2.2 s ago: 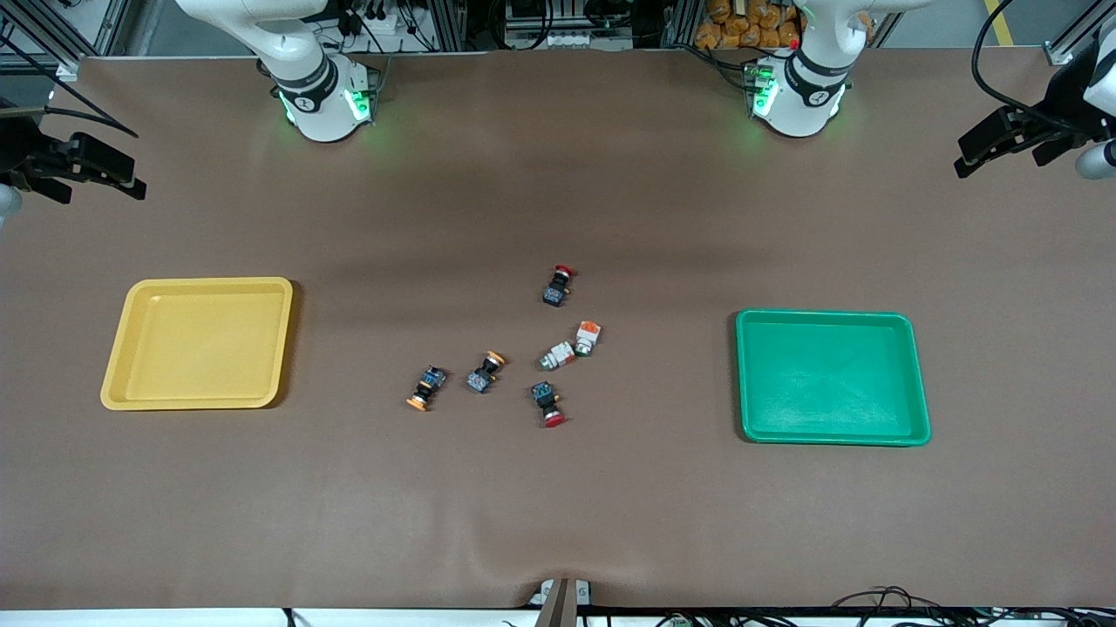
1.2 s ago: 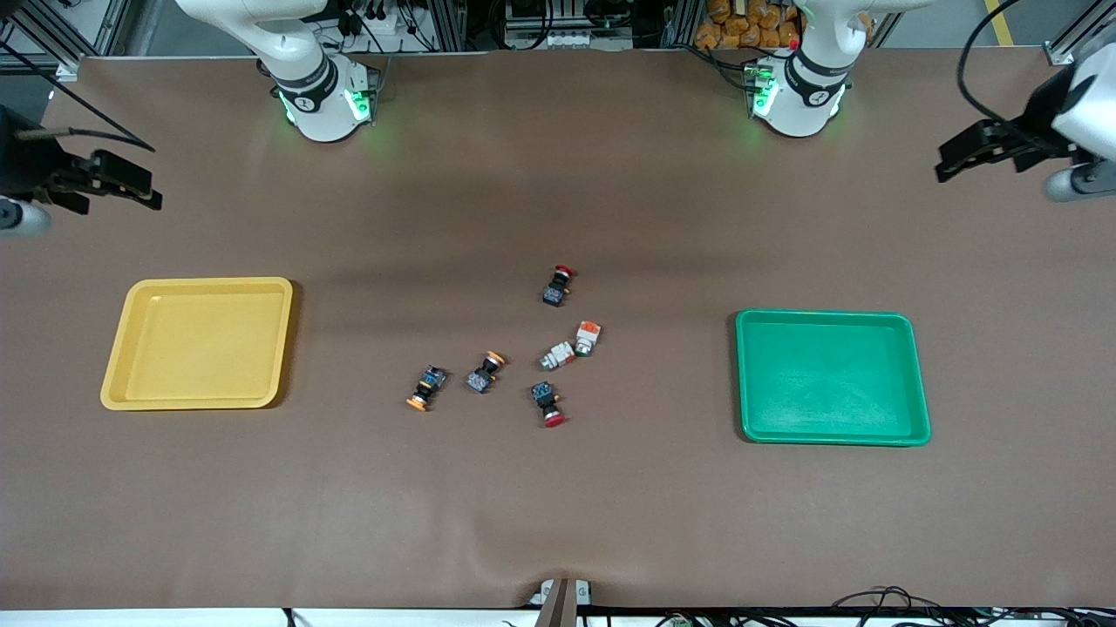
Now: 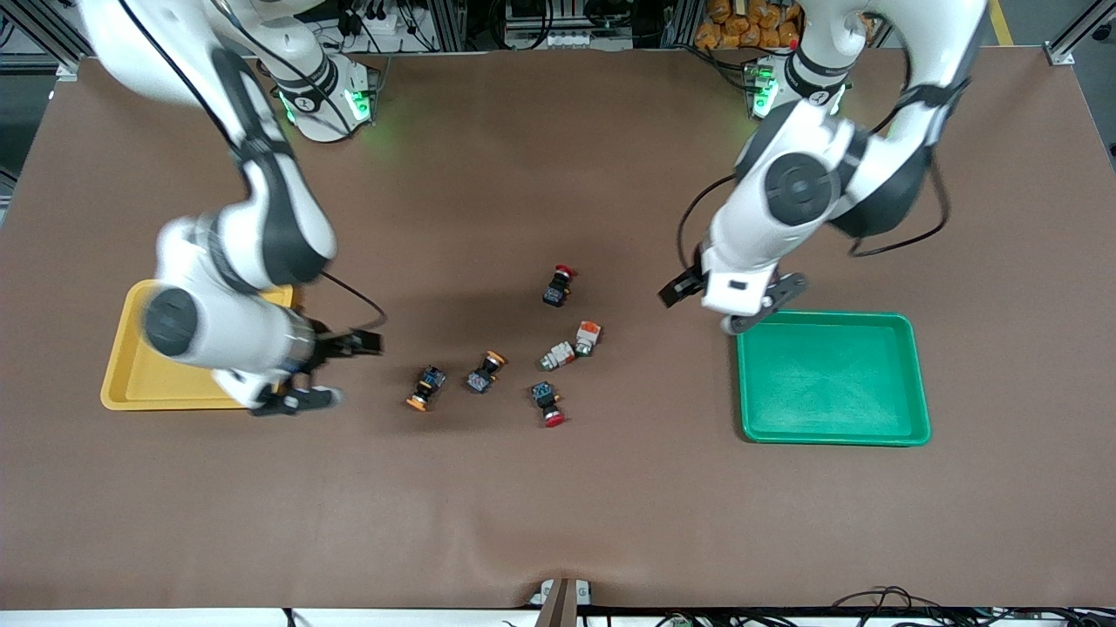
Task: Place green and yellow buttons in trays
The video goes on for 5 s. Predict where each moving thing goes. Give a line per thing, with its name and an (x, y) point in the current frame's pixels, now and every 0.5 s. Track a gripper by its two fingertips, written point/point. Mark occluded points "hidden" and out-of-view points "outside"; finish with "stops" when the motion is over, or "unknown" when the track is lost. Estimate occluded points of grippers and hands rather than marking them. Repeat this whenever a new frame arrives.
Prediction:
black button with yellow cap: (425, 388) (425, 388) (425, 388) (405, 393) (283, 395) (173, 374) hidden hidden (183, 364) stops
white and orange button: (586, 338) (586, 338) (586, 338) (586, 338) hidden hidden hidden hidden hidden (834, 361) (861, 374)
robot's left gripper: (672, 300)/(714, 270) (619, 332)/(646, 293) (594, 350)/(612, 308) (585, 356)/(600, 316) (582, 359)/(595, 320) (583, 359)/(594, 325) (603, 370)/(613, 342) (675, 382)/(688, 351) (767, 378)/(782, 348) (828, 381)/(844, 353) (856, 394)/(876, 366)
robot's right gripper: (330, 358)/(380, 350) (409, 367)/(454, 369) (421, 372)/(457, 376) (425, 377)/(442, 378) (309, 367)/(327, 365) (170, 353)/(188, 349) (159, 353)/(193, 342) (251, 383)/(296, 363) (392, 373)/(436, 362) (439, 355)/(482, 366) (452, 366)/(493, 379)

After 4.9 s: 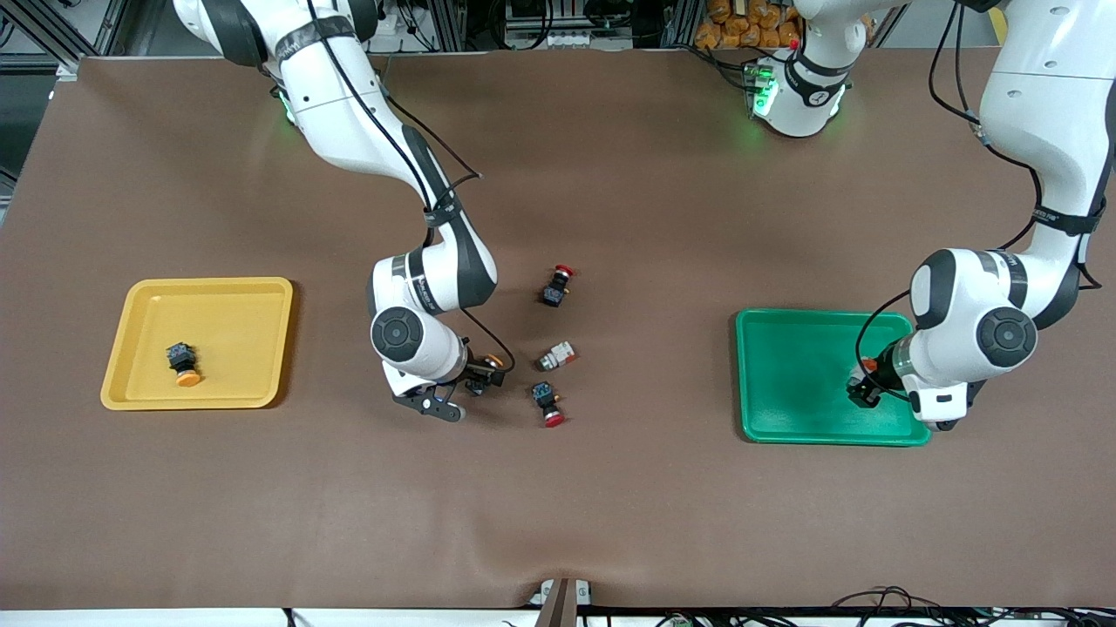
black button with yellow cap: (485, 371) (478, 374) (459, 376) (319, 379) (226, 374) (214, 371) (204, 369) stops
robot's left gripper: (856, 393)/(874, 367) (847, 396)/(873, 360) (792, 395)/(814, 356) (725, 387)/(746, 346) (648, 381)/(676, 345) (586, 377)/(619, 346) (553, 370)/(588, 342) (545, 368)/(581, 342) (538, 367)/(574, 343) stops
robot's right gripper: (452, 365)/(493, 378) (465, 373)/(485, 379) (460, 379)/(479, 383) (329, 382)/(351, 380) (220, 367)/(241, 362) (208, 372)/(256, 358) (197, 379)/(251, 361) (154, 342)/(211, 326) (125, 276)/(190, 265) (104, 214)/(170, 215) (100, 205)/(166, 209)

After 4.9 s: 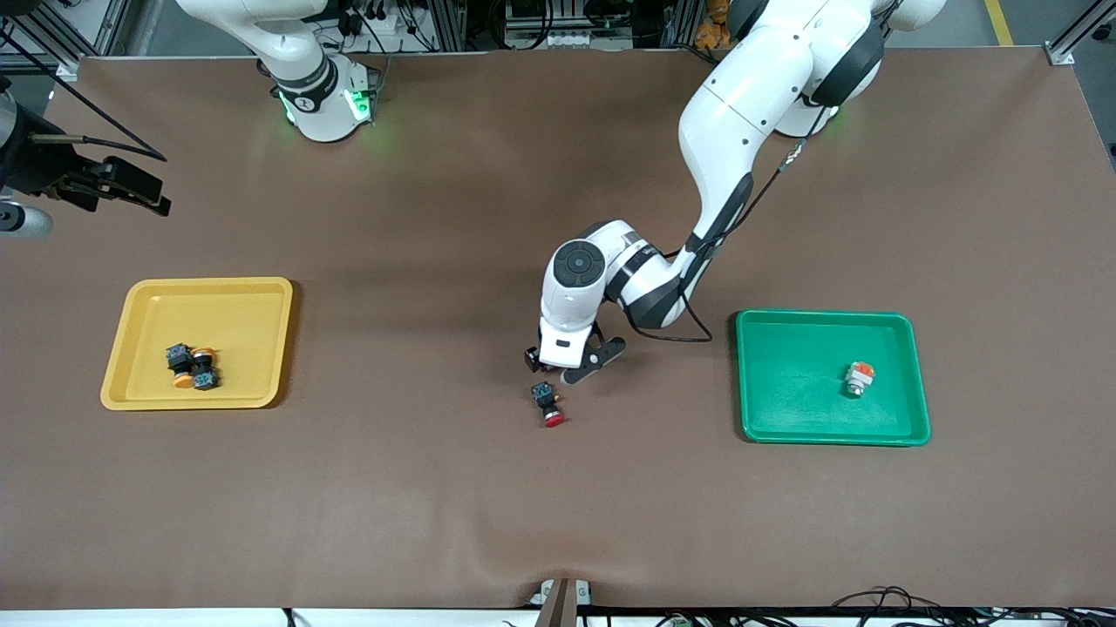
robot's left gripper: (541, 368)/(571, 348) (557, 374)/(583, 355) (646, 385)/(675, 364) (764, 377)/(795, 360) (789, 381)/(827, 364) (787, 383)/(830, 365) (809, 368)/(858, 354) (851, 311)/(910, 301) (904, 268)/(969, 259) (948, 241)/(1020, 234) (965, 194)/(1041, 189)
robot's right gripper: (101, 205)/(167, 209) (82, 206)/(148, 211) (61, 207)/(128, 208) (57, 208)/(125, 208) (70, 208)/(141, 205) stops

